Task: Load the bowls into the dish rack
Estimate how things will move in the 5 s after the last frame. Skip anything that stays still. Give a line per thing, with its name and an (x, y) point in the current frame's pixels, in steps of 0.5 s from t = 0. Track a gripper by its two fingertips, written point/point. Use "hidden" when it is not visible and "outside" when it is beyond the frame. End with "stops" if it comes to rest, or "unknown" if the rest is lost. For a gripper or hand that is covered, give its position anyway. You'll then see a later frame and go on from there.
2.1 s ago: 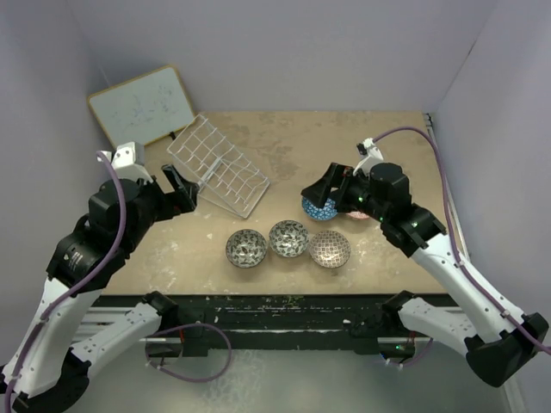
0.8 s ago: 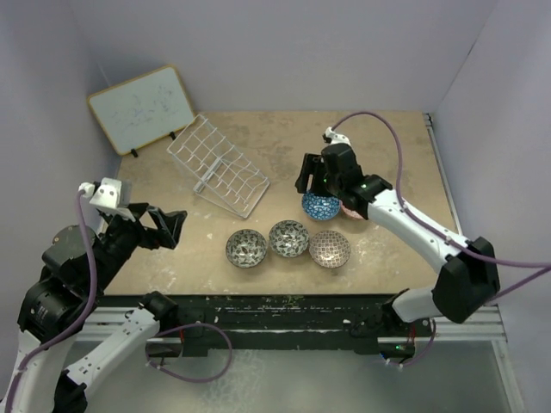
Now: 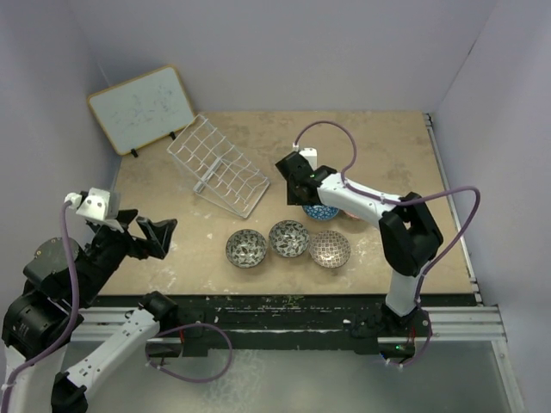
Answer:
blue bowl with red-patterned outside: (320, 204) (321, 204) (322, 204) (316, 197) (286, 183) (257, 177) (254, 180) (251, 179) stops
robot's left gripper: (138, 210)/(174, 220) (135, 211)/(172, 221) (133, 213)/(169, 223) (132, 213)/(169, 222) (130, 212)/(167, 221) (121, 211)/(159, 220) (118, 214)/(157, 223) stops
robot's right gripper: (297, 199)/(310, 199) (300, 204)/(310, 203) (306, 204)/(307, 204) (298, 194)/(298, 194) (270, 172)/(270, 172) (255, 176)/(255, 176) (252, 172)/(252, 172) stops

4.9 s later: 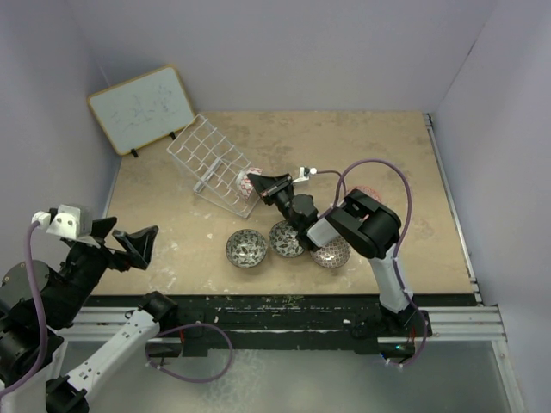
robot's right gripper: (249, 175)/(249, 175) (249, 176)/(250, 176) (249, 176)/(249, 176) (246, 170)/(246, 170) (250, 177)/(250, 177) (248, 175)/(248, 175) (249, 174)/(248, 178) (253, 180)/(253, 186) (257, 182)/(256, 190) (264, 180)/(263, 187) (258, 175)/(257, 183)

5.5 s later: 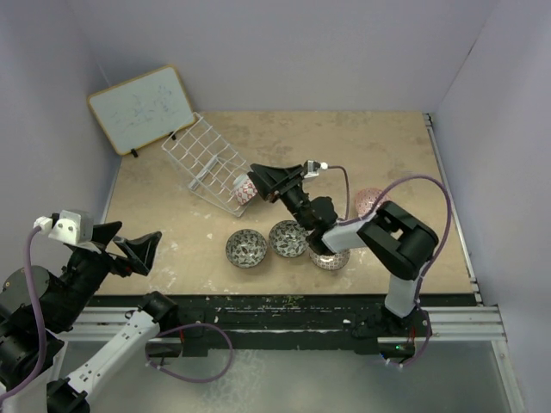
pink bowl with dotted white outside: (374, 205) (374, 205) (374, 205) (374, 205) (374, 205) (374, 205) (370, 198) (336, 177) (279, 161) (237, 166) (235, 167)
robot's right gripper: (252, 166)/(249, 172) (262, 171)/(266, 177) (321, 192)/(337, 199) (349, 193)/(362, 196) (353, 196)/(364, 198) (351, 204)/(360, 204) (358, 206)/(358, 206) (326, 157)/(326, 157) (276, 158)/(276, 158) (238, 163)/(238, 163) (236, 165)/(236, 165)

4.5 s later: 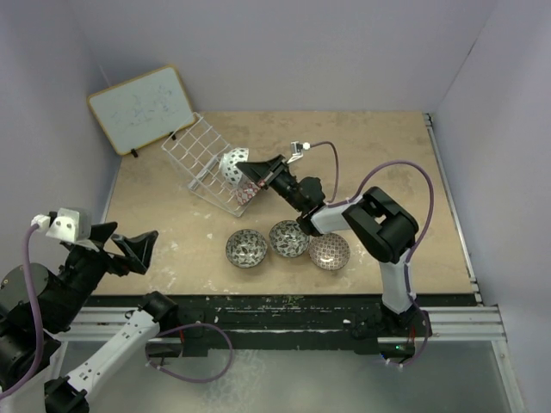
pink bowl with dotted white outside: (234, 166) (235, 168) (231, 172) (233, 173) (235, 174) (239, 178) stops
robot's right gripper: (238, 163)/(238, 163) (236, 166)/(236, 166) (235, 168)/(235, 168) (236, 167)/(236, 167) (238, 170)/(239, 171) (241, 173)/(242, 176) (245, 180)/(246, 184) (250, 183)/(251, 188) (265, 194)/(265, 199) (283, 196)/(290, 200) (323, 243)/(334, 245)

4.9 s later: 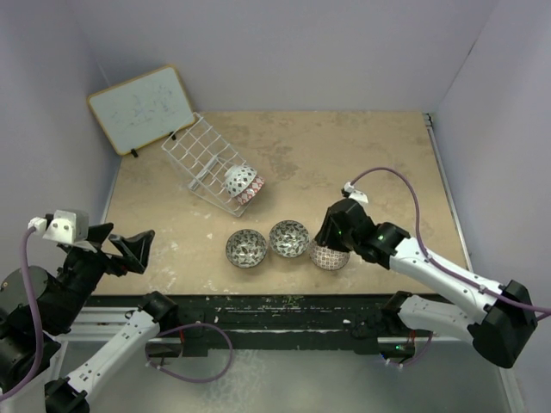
brown lattice-patterned bowl: (329, 251) (329, 251) (329, 251) (333, 253) (339, 255) (320, 227) (264, 165) (233, 156) (223, 162) (224, 165) (225, 167)
robot's left gripper: (113, 223)/(152, 230) (115, 224)/(154, 231) (114, 225)/(152, 232) (112, 226)/(150, 233) (111, 227)/(149, 233) (110, 227)/(149, 233) (98, 226)/(138, 233) (88, 231)/(128, 238) (87, 235)/(127, 241) stops
robot's right gripper: (317, 237)/(328, 240) (314, 253)/(326, 251) (307, 257)/(320, 254) (310, 266)/(320, 262) (324, 259)/(324, 259) (297, 221)/(297, 221) (247, 162)/(247, 162) (233, 154)/(233, 154) (228, 161)/(228, 161) stops

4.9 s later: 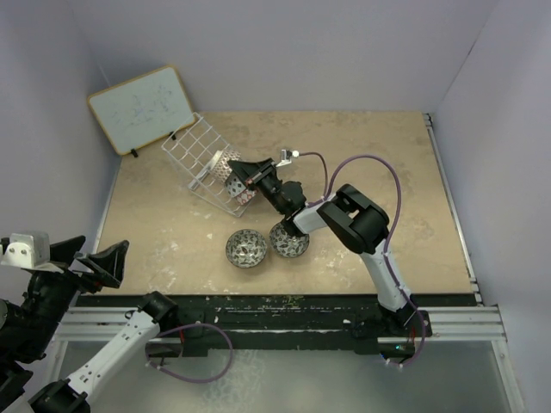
black floral bowl with pink outside: (288, 238) (288, 238) (288, 238) (288, 238) (288, 238) hidden hidden (288, 238) (290, 237) (297, 231) (252, 179)
robot's right gripper: (229, 162)/(229, 162) (233, 170)/(233, 171) (236, 174)/(237, 177) (244, 181)/(245, 185) (254, 196)/(255, 200) (255, 218)/(267, 219) (279, 257)/(293, 251) (277, 252)/(290, 244) (279, 254)/(287, 249) (281, 240)/(281, 240) (247, 157)/(247, 157)

